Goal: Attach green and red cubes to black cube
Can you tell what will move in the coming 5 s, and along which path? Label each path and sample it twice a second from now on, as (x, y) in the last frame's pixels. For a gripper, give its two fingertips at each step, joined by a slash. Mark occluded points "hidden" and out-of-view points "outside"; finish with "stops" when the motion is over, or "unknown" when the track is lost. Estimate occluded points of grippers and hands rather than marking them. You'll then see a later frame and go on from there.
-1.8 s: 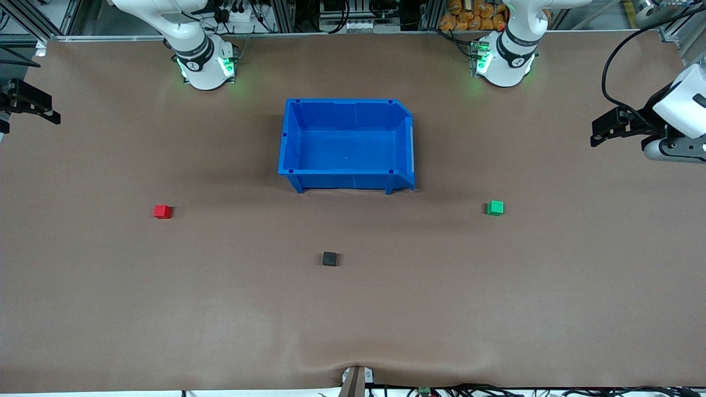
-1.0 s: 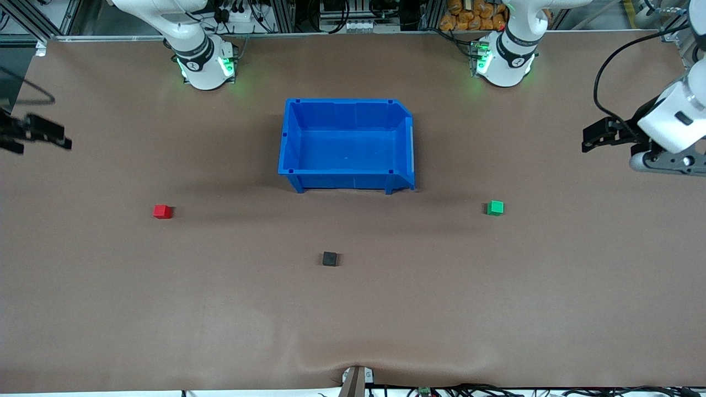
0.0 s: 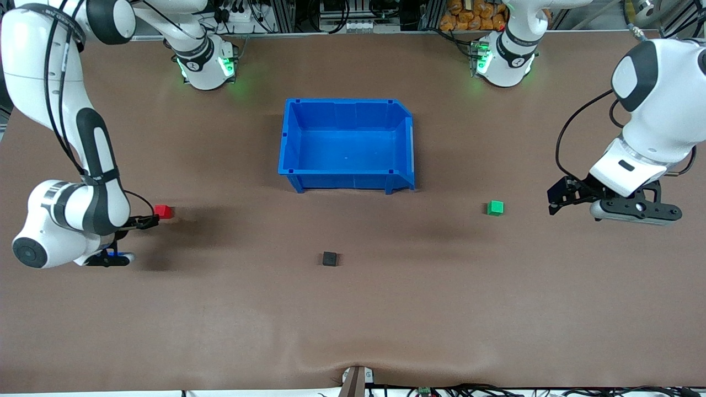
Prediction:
red cube: (162, 212) (162, 212) (176, 217) (211, 229) (269, 246) (288, 251) (308, 256) (315, 256) stops
robot's left gripper: (555, 215)/(598, 220) (524, 230)/(562, 230) (509, 236)/(544, 236) (503, 227)/(537, 229) (502, 215)/(534, 215) (490, 214)/(520, 215) (486, 210)/(515, 211) (483, 211)/(512, 212) (481, 210)/(510, 211) (479, 210)/(507, 212) (481, 212)/(504, 214)
robot's right gripper: (127, 212)/(155, 212) (147, 209)/(170, 210) (160, 209)/(171, 212) (214, 216)/(222, 227) (276, 242)/(276, 255) (303, 250)/(301, 263) (313, 250)/(311, 263) (320, 247)/(317, 261) (307, 249)/(301, 280) (235, 227)/(242, 260) (137, 194)/(161, 219)

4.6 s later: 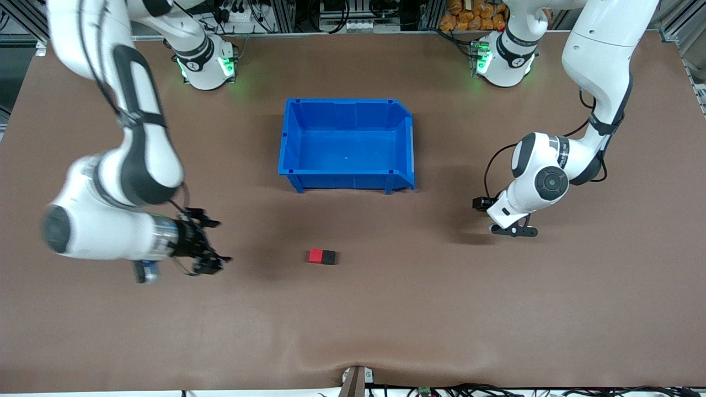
green cube: hidden hidden hidden hidden (430, 248) (389, 255) (366, 257) (352, 259) (347, 257) (343, 257) (340, 257)
robot's left gripper: (479, 210)/(507, 212) (482, 213)/(502, 215) (487, 216)/(498, 216) (477, 236)/(488, 232) (433, 258)/(439, 247) (386, 262)/(388, 250) (370, 267)/(371, 255) (354, 265)/(355, 254) (350, 262)/(351, 251) (345, 261)/(347, 250) (347, 267)/(349, 247)
robot's right gripper: (218, 224)/(229, 256) (120, 187)/(147, 209) (43, 139)/(83, 145) (52, 130)/(92, 134) (15, 111)/(63, 117) (16, 111)/(63, 117) (11, 112)/(60, 113) (20, 107)/(67, 107) stops

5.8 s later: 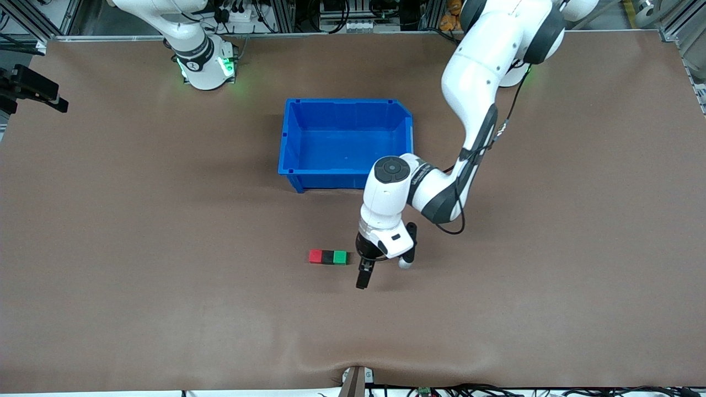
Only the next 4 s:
robot's left gripper: (362, 286)/(367, 259) (414, 295)/(426, 265) (492, 289)/(512, 260) (552, 255)/(577, 233) (561, 217)/(596, 204) (579, 196)/(620, 188) (588, 157)/(634, 158) (590, 143)/(638, 146) (590, 132)/(637, 134)
robot's right gripper: (21, 107)/(68, 107) (21, 107)/(69, 107) (7, 105)/(58, 107) (0, 106)/(55, 109) outside/(52, 110) (1, 107)/(54, 109) stops

